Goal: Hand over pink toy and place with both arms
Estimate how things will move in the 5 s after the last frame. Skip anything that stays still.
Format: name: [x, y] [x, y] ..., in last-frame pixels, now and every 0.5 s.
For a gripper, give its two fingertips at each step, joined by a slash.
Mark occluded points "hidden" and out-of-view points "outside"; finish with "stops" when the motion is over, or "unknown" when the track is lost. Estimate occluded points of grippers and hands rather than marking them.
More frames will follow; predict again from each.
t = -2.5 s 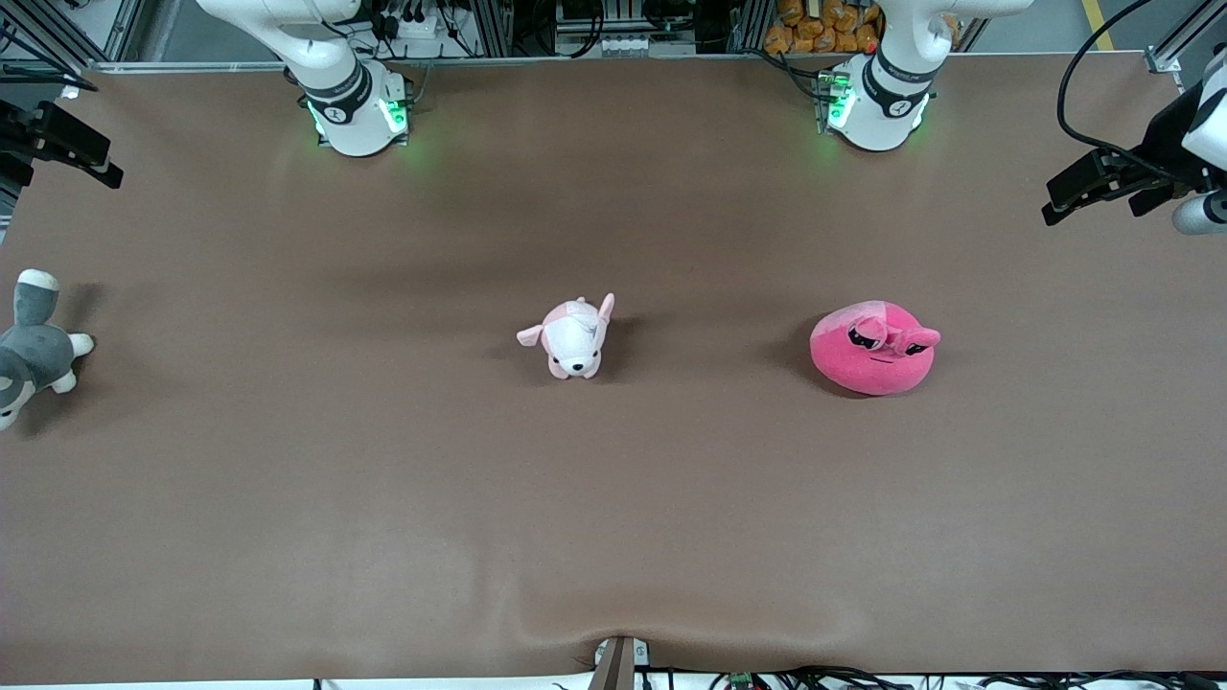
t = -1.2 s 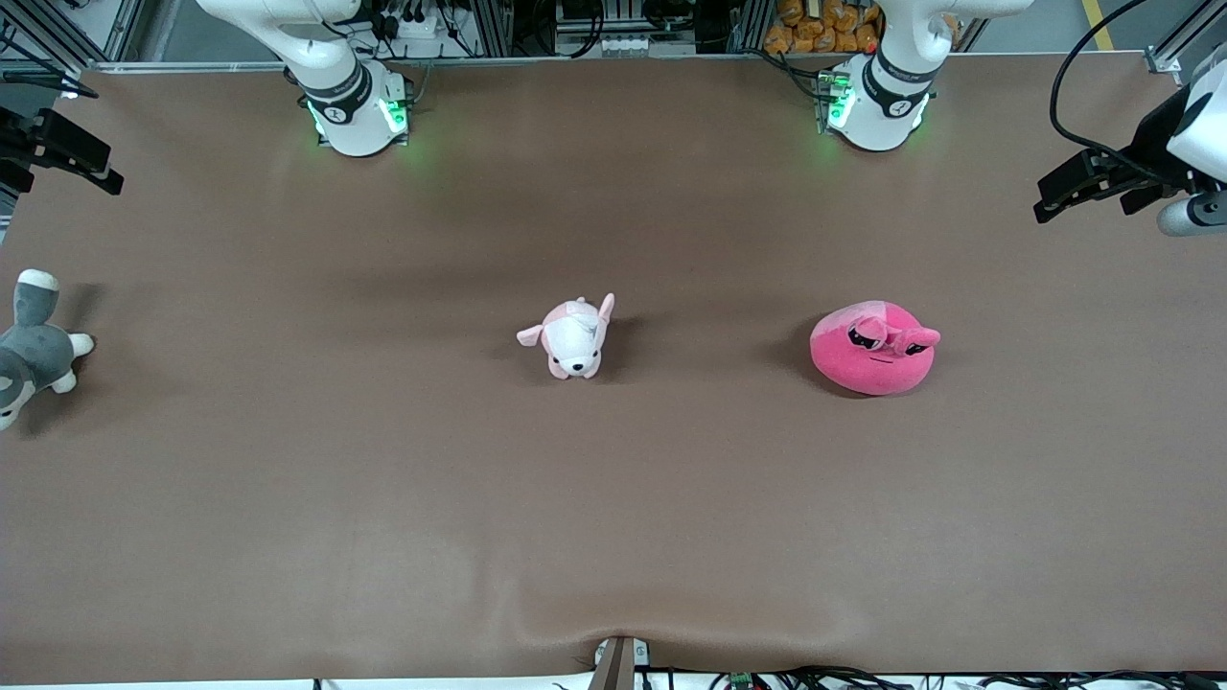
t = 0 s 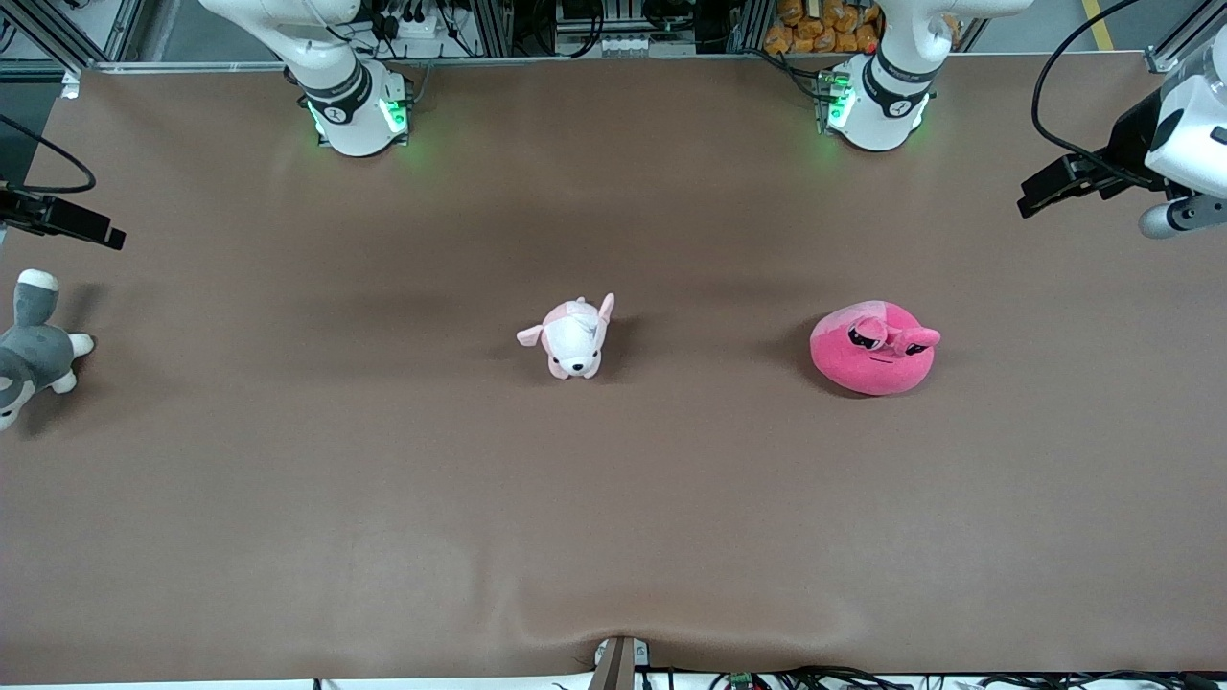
robot's left gripper: [1027, 214]/[1102, 195] [1025, 220]/[1094, 193] [1008, 235]/[1065, 194] [995, 256]/[1037, 205] [958, 288]/[981, 229] [958, 321]/[964, 259] [944, 355]/[944, 295] [937, 363]/[935, 304] [925, 365]/[925, 311] [919, 351]/[919, 322] [905, 343]/[905, 336]
robot's right gripper: [48, 228]/[119, 242] [56, 236]/[117, 250] [70, 213]/[129, 234] [71, 206]/[130, 228] [75, 203]/[133, 229] [80, 207]/[137, 233] [85, 206]/[141, 233] [142, 204]/[193, 239] [244, 199]/[287, 248] [404, 202]/[428, 265] [526, 238]/[526, 305]

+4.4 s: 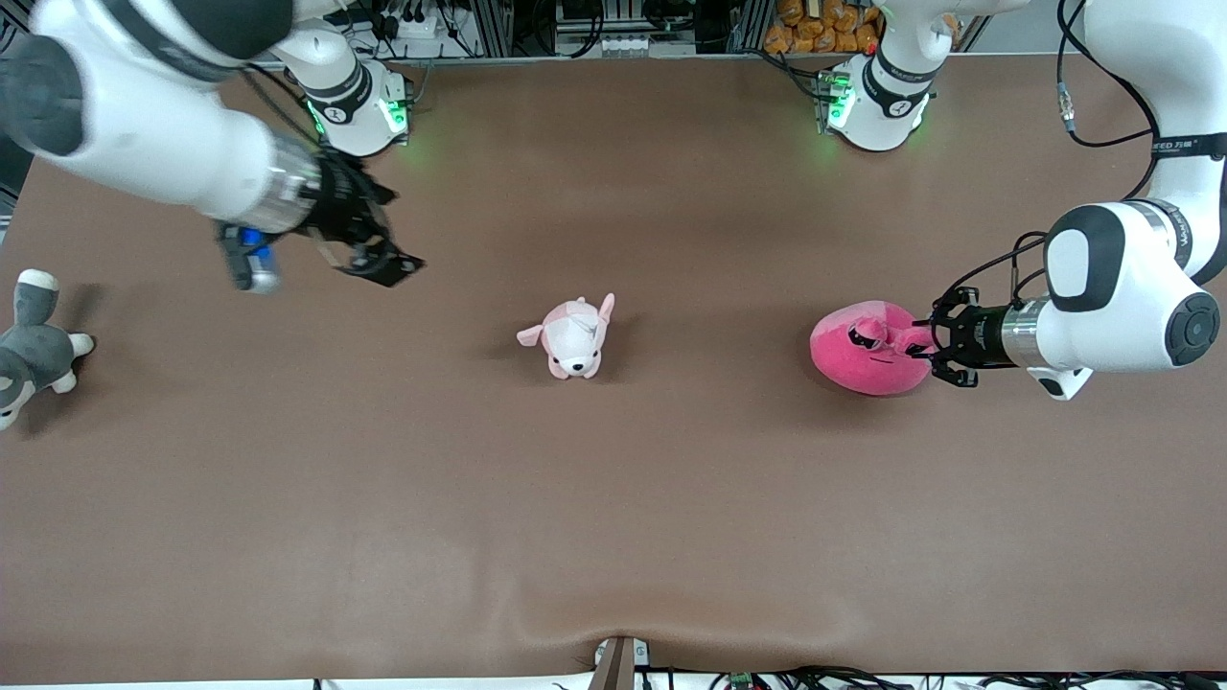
bright pink round plush toy: [872, 349] [856, 349] [839, 349] [788, 343] [736, 328] [712, 321] [715, 322] [650, 356] [556, 406] [409, 442] [306, 413]
robot's left gripper: [919, 352]/[919, 322] [906, 343]/[906, 336] [890, 334]/[889, 327] [836, 319]/[835, 311] [769, 302]/[768, 294] [743, 301]/[742, 293] [745, 303]/[744, 295] [766, 328]/[759, 289] [824, 357]/[813, 285] [885, 334]/[910, 272] [1012, 295]/[1065, 250]
robot's right gripper: [387, 200]/[413, 263] [514, 233]/[516, 300] [591, 262]/[575, 327] [633, 275]/[606, 340] [688, 255]/[664, 319] [702, 260]/[679, 318] [693, 294]/[687, 308] [652, 321]/[649, 328] [537, 383]/[533, 390] [349, 428]/[346, 435] [228, 409]/[226, 416]

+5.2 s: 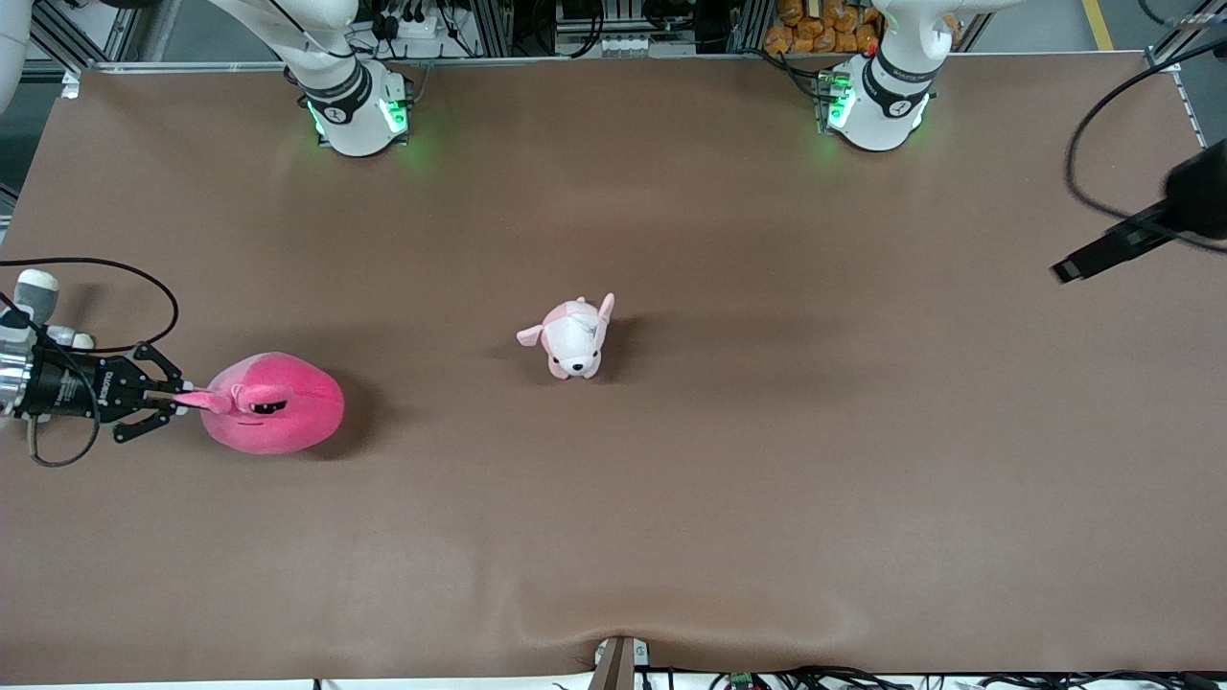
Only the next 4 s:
robot's left gripper: [1065, 276]/[1127, 240] [1068, 243]/[1137, 219] [1065, 237]/[1136, 216] [1070, 234]/[1143, 218] [1075, 227]/[1150, 212] [1060, 201]/[1137, 188] [1046, 186]/[1130, 174] [1056, 184]/[1140, 171] [1072, 180]/[1156, 166]
robot's right gripper: [212, 397]/[210, 404] [202, 378]/[201, 384] [184, 358]/[179, 400] [148, 326]/[166, 387] [138, 234]/[179, 289] [48, 167]/[127, 190] [78, 166]/[158, 174] [58, 176]/[144, 176] [47, 180]/[135, 180]

